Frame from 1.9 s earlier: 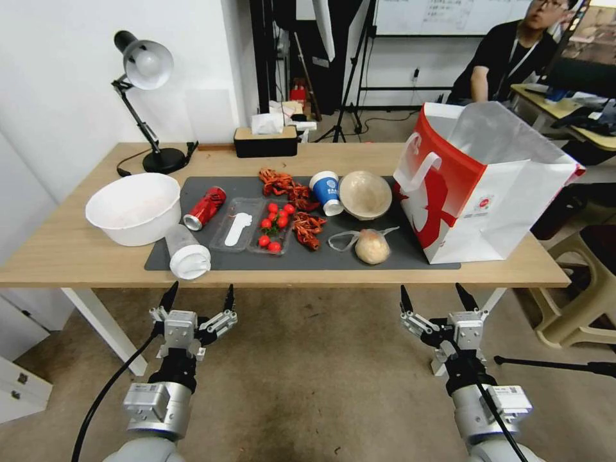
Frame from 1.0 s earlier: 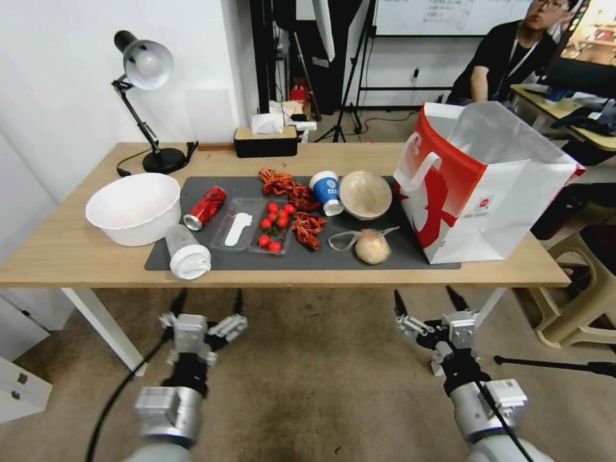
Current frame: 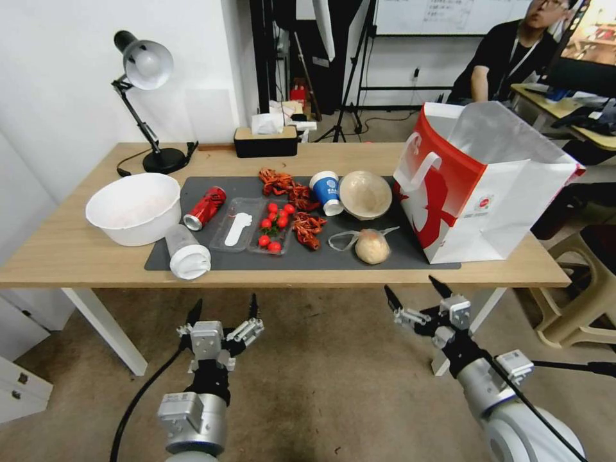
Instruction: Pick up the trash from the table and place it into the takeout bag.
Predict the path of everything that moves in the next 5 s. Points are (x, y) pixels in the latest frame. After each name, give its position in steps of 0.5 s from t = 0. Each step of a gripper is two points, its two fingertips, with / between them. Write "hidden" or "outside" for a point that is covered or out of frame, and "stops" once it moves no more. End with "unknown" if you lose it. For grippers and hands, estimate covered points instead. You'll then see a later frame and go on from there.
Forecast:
bun in clear plastic bag: (371, 245) (371, 245) (371, 245) (371, 245) (372, 240) (373, 232) (441, 114) (489, 99) hidden hidden hidden
robot's left gripper: (202, 299)/(252, 294) (205, 296)/(254, 292) (203, 298)/(252, 293) (198, 298)/(247, 292) (195, 297)/(245, 291) (194, 296)/(243, 289) (195, 296)/(245, 291) (192, 295)/(243, 289) stops
robot's right gripper: (431, 272)/(388, 282) (431, 241)/(388, 251) (399, 230)/(361, 240) (394, 240)/(357, 249) (385, 243)/(361, 249) (379, 229)/(373, 231) (448, 116)/(443, 117) (498, 102)/(479, 105) (518, 106)/(468, 113) (517, 106)/(460, 115) (452, 132)/(401, 144)

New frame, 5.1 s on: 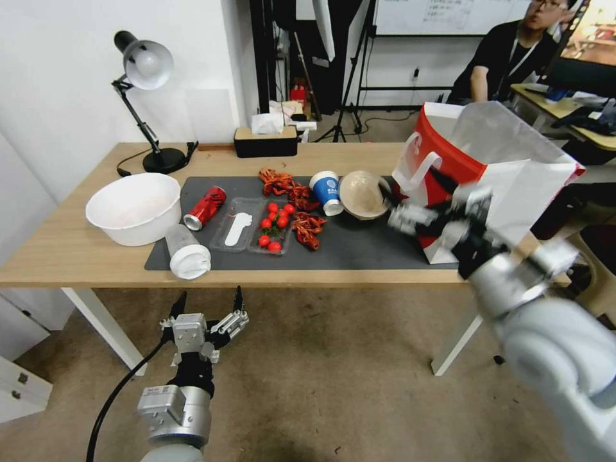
beige paper bowl: (365, 194) (365, 194) (365, 194) (365, 194) (365, 194) (365, 194) (365, 194) (365, 194) (371, 177) (440, 109) (516, 78)
robot's right gripper: (436, 154)/(386, 169) (438, 221)/(389, 233) (419, 230)/(375, 240) (380, 230)/(354, 209) (383, 221)/(365, 192) (376, 222)/(359, 191) (368, 218)/(360, 202) (367, 213)/(367, 213) (379, 213)/(379, 212) (464, 114)/(464, 114) (557, 88)/(556, 88)

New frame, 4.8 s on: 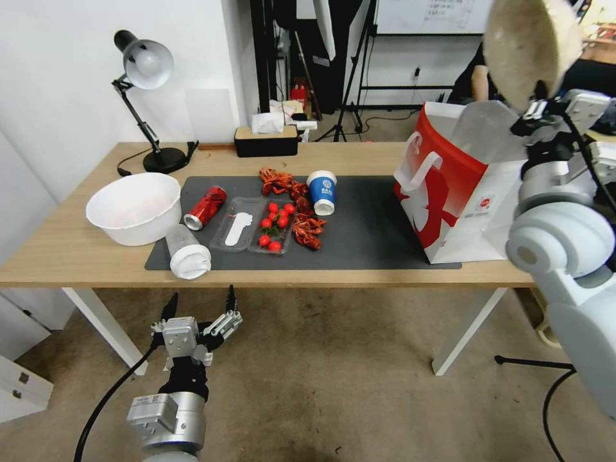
beige paper bowl: (531, 46) (492, 125) hidden hidden hidden hidden hidden hidden hidden hidden hidden
robot's right gripper: (551, 78)/(551, 78) (551, 102)/(532, 99) (533, 109)/(484, 100) (479, 116)/(430, 112) (443, 158)/(397, 166) (451, 252)/(405, 255) (422, 254)/(380, 256) (367, 196)/(327, 198) (359, 185)/(320, 186) (356, 187)/(319, 188) (336, 188)/(312, 188)

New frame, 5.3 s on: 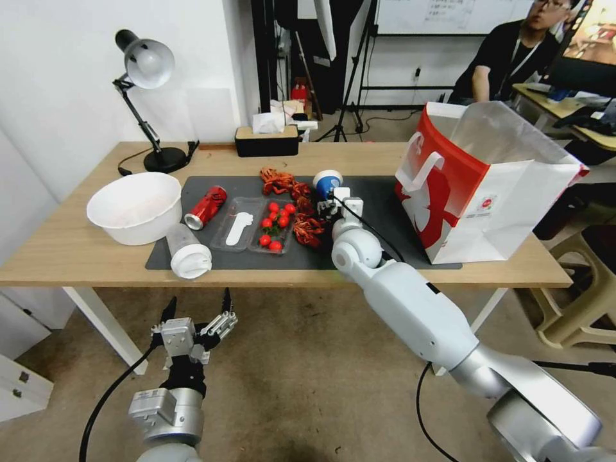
blue and white paper cup: (329, 191) (339, 159) (348, 128) (435, 97) (492, 86) hidden hidden hidden hidden hidden hidden
robot's left gripper: (175, 298)/(225, 289) (177, 297)/(227, 289) (162, 291)/(212, 283) (165, 291)/(215, 286) (167, 291)/(216, 287) (166, 292)/(216, 286) (166, 292)/(216, 287) (162, 294)/(212, 288) (160, 296)/(211, 290) (158, 292)/(208, 284) (145, 275)/(188, 258)
robot's right gripper: (333, 195)/(319, 195) (341, 185)/(338, 185) (354, 137)/(351, 137) (414, 106)/(410, 106) (500, 101)/(479, 99) (512, 102)/(456, 96) (443, 137)/(394, 143) (420, 168)/(374, 179) (444, 231)/(397, 233) (440, 269)/(395, 271) (429, 267)/(384, 271)

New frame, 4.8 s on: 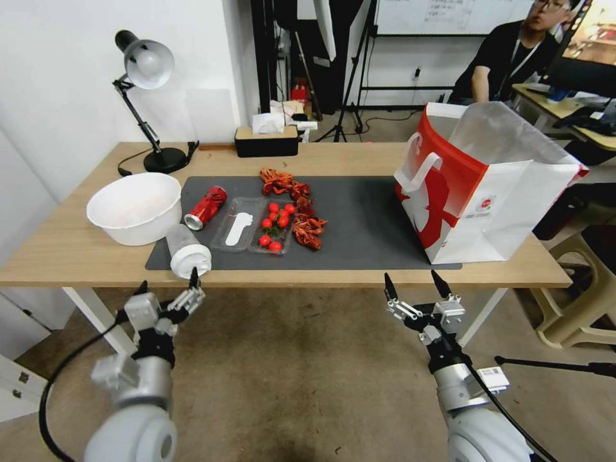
clear plastic cup with white lid: (187, 252) (187, 252) (187, 252) (186, 252) (185, 251) (189, 239) (200, 209) (228, 165) (297, 131) (408, 103) (476, 90)
robot's left gripper: (147, 281)/(194, 267) (147, 254)/(187, 238) (157, 254)/(197, 239) (171, 258)/(208, 243) (171, 261)/(209, 248) (175, 259)/(204, 248) (191, 215)/(222, 215) (220, 173)/(249, 188) (269, 150)/(294, 169) (401, 102)/(425, 128) (461, 90)/(482, 121)
robot's right gripper: (433, 270)/(388, 273) (426, 266)/(380, 271) (428, 265)/(382, 270) (431, 265)/(384, 270) (431, 262)/(385, 266) (431, 261)/(386, 265) (432, 260)/(385, 264) (432, 254)/(384, 258) (435, 256)/(386, 260) (446, 261)/(396, 263) (448, 264)/(398, 265)

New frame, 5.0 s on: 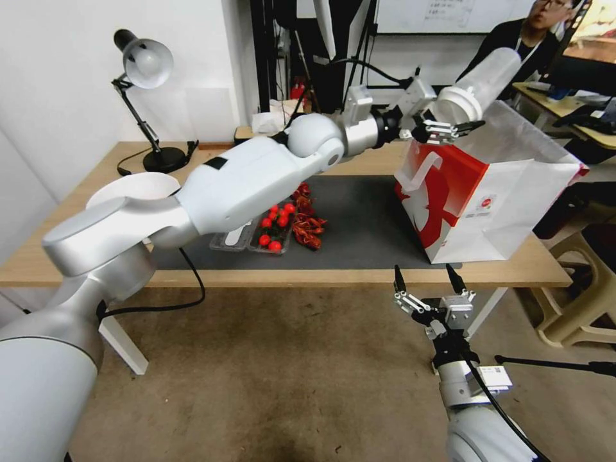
clear plastic cup with white lid: (476, 90) (494, 113) (489, 154) hidden hidden hidden hidden hidden hidden hidden hidden
robot's left gripper: (461, 90)/(482, 121) (480, 110)/(495, 144) (462, 103)/(481, 147) (423, 86)/(452, 120) (331, 128)/(358, 156) (261, 172)/(292, 197) (185, 215)/(229, 221) (169, 244)/(214, 246) (177, 209)/(218, 215) (170, 168)/(209, 179) (196, 179)/(229, 193)

